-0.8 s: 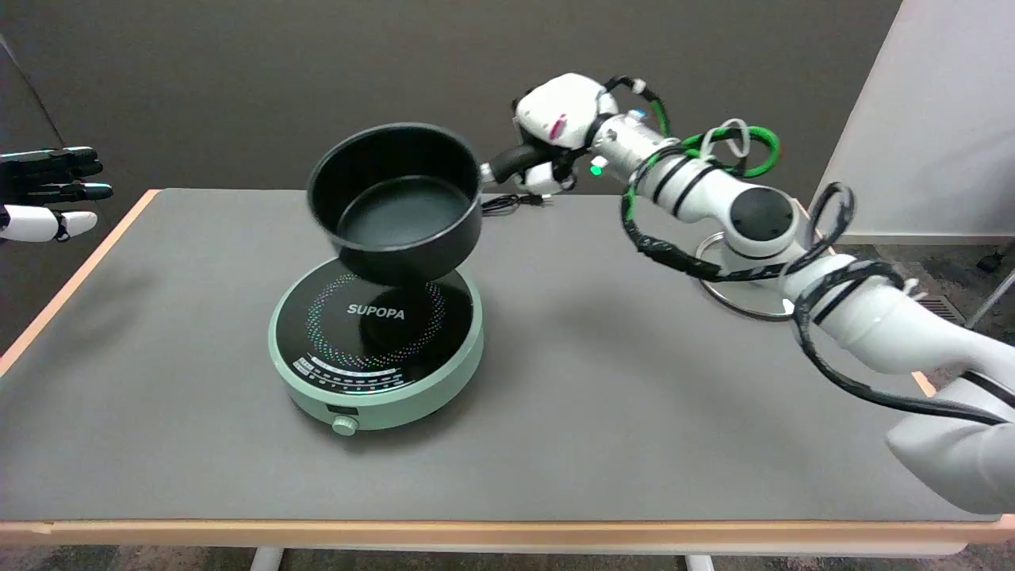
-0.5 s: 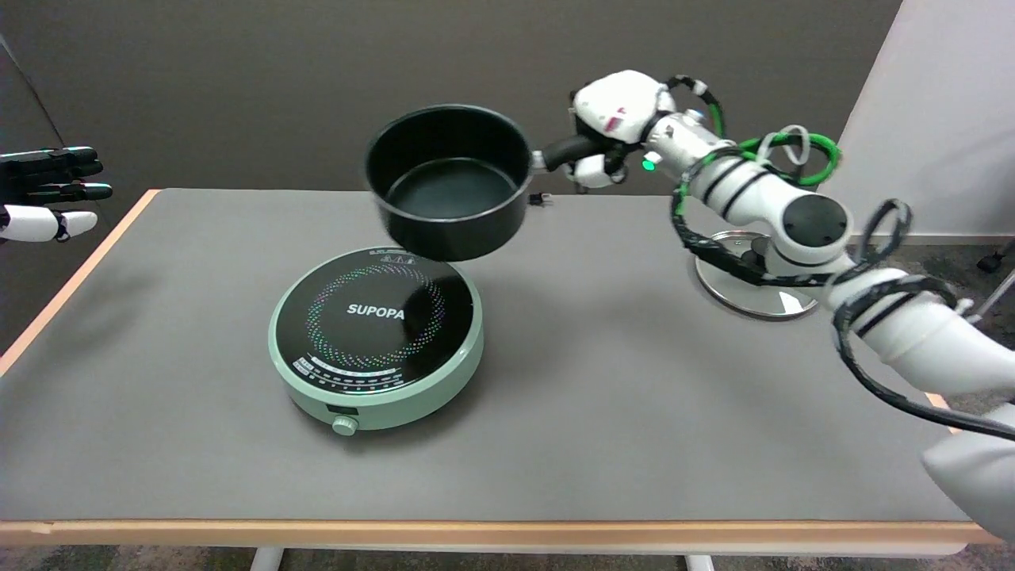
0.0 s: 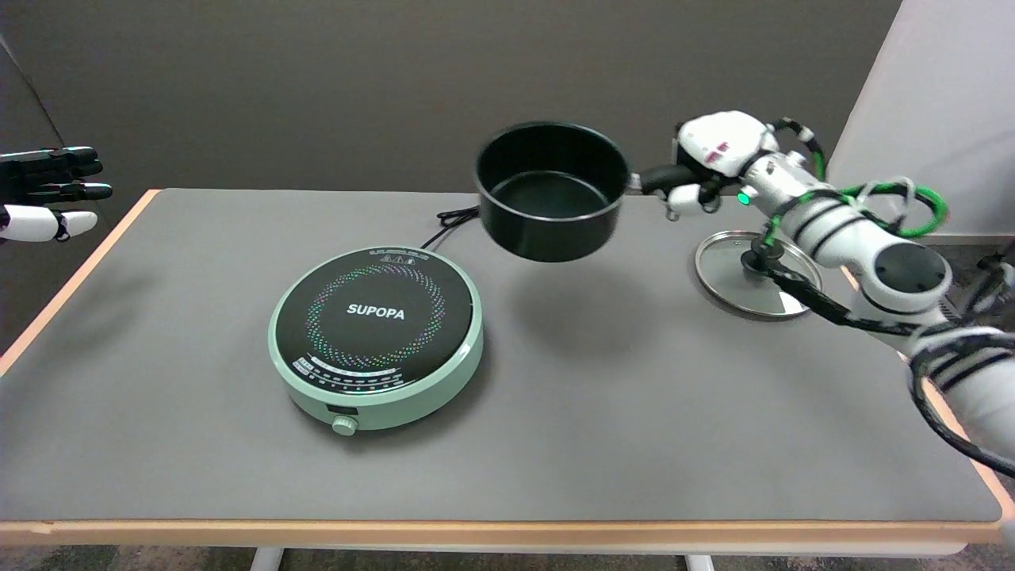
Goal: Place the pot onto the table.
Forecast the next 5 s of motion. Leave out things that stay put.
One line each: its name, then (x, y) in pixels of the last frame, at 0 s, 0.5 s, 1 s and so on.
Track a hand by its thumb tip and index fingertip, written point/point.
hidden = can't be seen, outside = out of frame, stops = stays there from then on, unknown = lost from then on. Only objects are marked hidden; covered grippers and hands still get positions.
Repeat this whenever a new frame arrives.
black saucepan: (566, 190) (603, 214) (639, 238) (650, 264) (660, 290) (671, 316) (677, 324) stops
right robot hand: (668, 195)/(680, 179) (704, 225)/(718, 210) (741, 255)/(756, 241) (749, 286)/(765, 271) (758, 317)/(774, 300) (766, 347)/(783, 330) (768, 368)/(788, 346) (764, 406)/(782, 323) (756, 391)/(796, 258) (754, 333)/(807, 206) (760, 241)/(804, 167)

